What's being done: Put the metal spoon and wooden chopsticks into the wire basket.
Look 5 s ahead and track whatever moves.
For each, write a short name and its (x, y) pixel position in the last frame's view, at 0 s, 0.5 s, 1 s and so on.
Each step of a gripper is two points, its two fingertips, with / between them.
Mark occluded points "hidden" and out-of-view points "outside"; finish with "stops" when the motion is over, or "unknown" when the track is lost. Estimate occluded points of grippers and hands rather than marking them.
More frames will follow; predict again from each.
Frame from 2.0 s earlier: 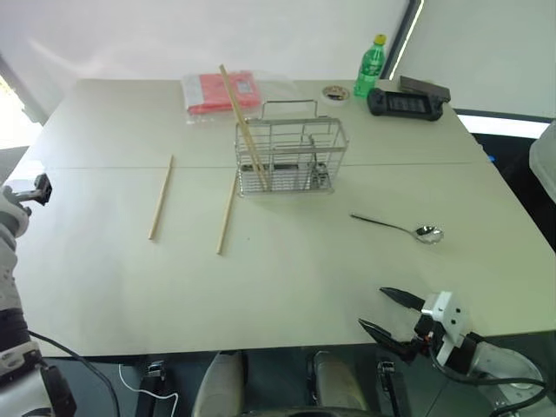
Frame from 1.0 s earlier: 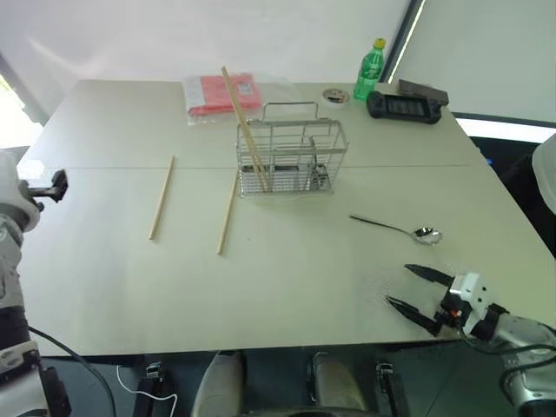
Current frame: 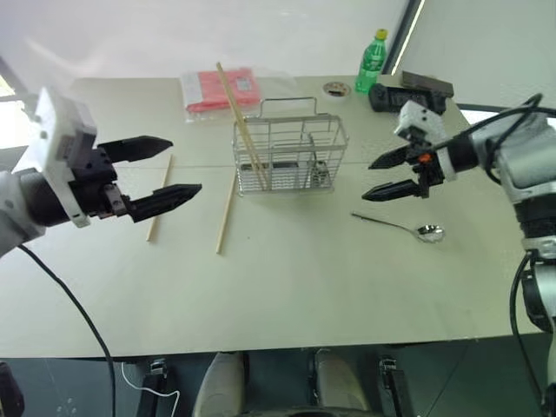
metal spoon: (404, 227) (398, 224) (397, 224) (399, 220) (390, 218) (351, 161) (311, 73) (308, 69) (316, 85) (308, 146) (308, 146)
wooden chopstick: (160, 198) (155, 199) (154, 200) (156, 199) (156, 199) (155, 199) (156, 199) (153, 200) stops
left gripper: (173, 143)/(202, 186) (171, 148)/(201, 191) (192, 149)/(217, 195) (191, 148)/(217, 194) (186, 140)/(214, 186) (177, 123)/(208, 166) (171, 108)/(204, 150) (168, 103)/(202, 146) (164, 100)/(199, 144) (161, 90)/(197, 134) (131, 117)/(168, 147)
right gripper: (367, 168)/(361, 197) (380, 191)/(373, 220) (397, 204)/(386, 228) (400, 215)/(395, 224) (392, 218)/(390, 221) (353, 167)/(351, 171) (312, 86)/(308, 90) (309, 81)/(304, 84) (317, 97)/(311, 99) (333, 100)/(301, 105) (356, 80)/(330, 121)

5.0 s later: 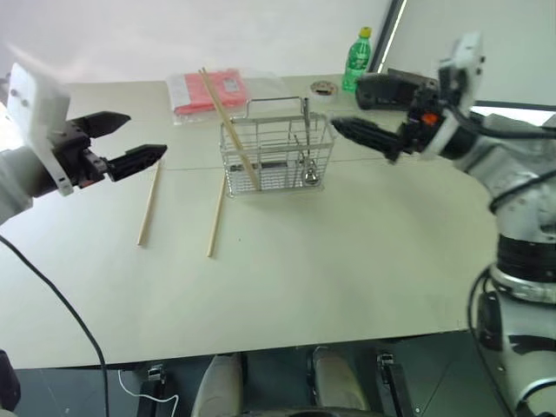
metal spoon: (308, 146) (318, 146) (318, 146) (318, 146) (318, 146) (318, 146) (318, 146) (321, 146) (321, 146) (325, 146) (326, 146)
wooden chopstick: (150, 202) (158, 198) (158, 198) (158, 169) (159, 97) (159, 24) (238, 49) (252, 94) (259, 119) (262, 117) (264, 117)
wooden chopstick: (217, 214) (226, 211) (226, 211) (226, 211) (226, 211) (226, 211) (226, 211) (228, 210) stops
left gripper: (131, 117)/(168, 147) (162, 160)/(167, 162) (168, 175)/(174, 178) (172, 182)/(177, 186) outside outside (233, 6)/(237, 5) (248, 71)/(258, 72) (174, 36)/(208, 36) (201, 166)/(207, 170) (224, 180)/(231, 186)
right gripper: (356, 80)/(330, 121) (361, 157)/(349, 203) (365, 159)/(349, 202) (369, 160)/(351, 201) (373, 164)/(354, 203) (377, 167)/(357, 205) (382, 162)/(358, 197) (387, 155)/(362, 189) (384, 152)/(360, 183) (382, 152)/(358, 183) (382, 156)/(356, 186)

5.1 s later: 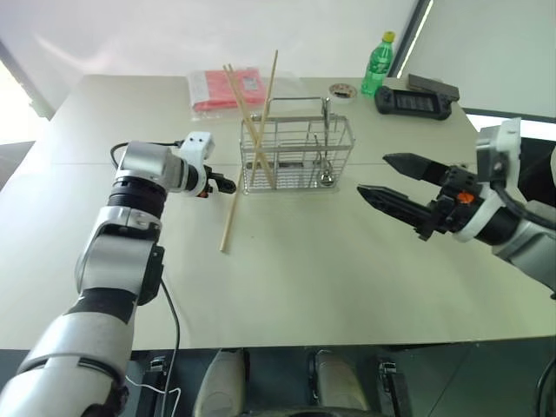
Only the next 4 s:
wooden chopstick: (232, 208) (232, 208) (221, 208) (205, 187) (186, 79) (252, 41) (269, 84) (263, 122) (261, 125)
left gripper: (228, 183)/(236, 189) (239, 188)/(243, 193) (229, 189)/(233, 193) (219, 189)/(223, 193) outside outside (266, 32)/(282, 35) (219, 69)/(247, 85) (164, 109)/(186, 141)
right gripper: (382, 157)/(356, 187) (387, 161)/(360, 189) (386, 159)/(359, 189) (383, 159)/(358, 191) (378, 168)/(357, 203) (380, 167)/(359, 202) (391, 163)/(367, 194) (392, 159)/(368, 189) (387, 161)/(366, 190)

